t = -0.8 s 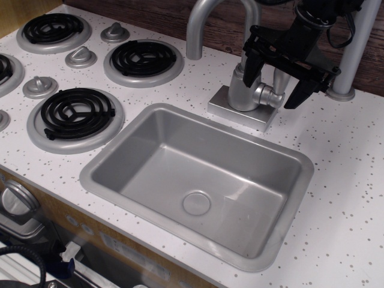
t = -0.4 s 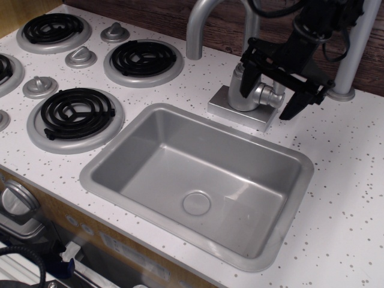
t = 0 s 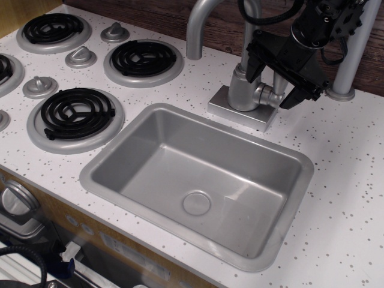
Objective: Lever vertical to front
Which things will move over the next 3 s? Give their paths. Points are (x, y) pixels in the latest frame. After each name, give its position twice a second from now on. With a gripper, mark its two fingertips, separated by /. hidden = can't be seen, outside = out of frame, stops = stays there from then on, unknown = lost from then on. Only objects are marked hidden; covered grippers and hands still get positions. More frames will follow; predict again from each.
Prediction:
silver faucet lever: (280, 81) (278, 85) (276, 89) (273, 93) (271, 101) (268, 109) (267, 114)
black robot gripper: (250, 82)/(283, 108) (253, 85)/(281, 105) (257, 87)/(280, 103) (261, 90)/(279, 100) (257, 100)/(276, 110) (251, 111)/(273, 122) (248, 118)/(271, 130)

